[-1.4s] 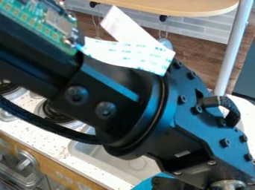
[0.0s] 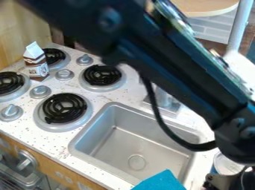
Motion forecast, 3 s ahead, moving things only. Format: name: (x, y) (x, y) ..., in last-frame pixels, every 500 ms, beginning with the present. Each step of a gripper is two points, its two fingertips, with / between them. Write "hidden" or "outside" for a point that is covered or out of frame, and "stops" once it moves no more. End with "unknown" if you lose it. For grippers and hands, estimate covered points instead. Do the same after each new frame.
blue and orange soup can: (225, 180) (227, 175) (228, 166) (223, 150) (230, 141) (234, 135) (235, 132)
black robot gripper: outside (209, 189)/(241, 189) (209, 184)/(242, 189) (204, 169)/(236, 180) (211, 159)/(242, 170) (215, 153)/(245, 164) (216, 152)/(246, 162)

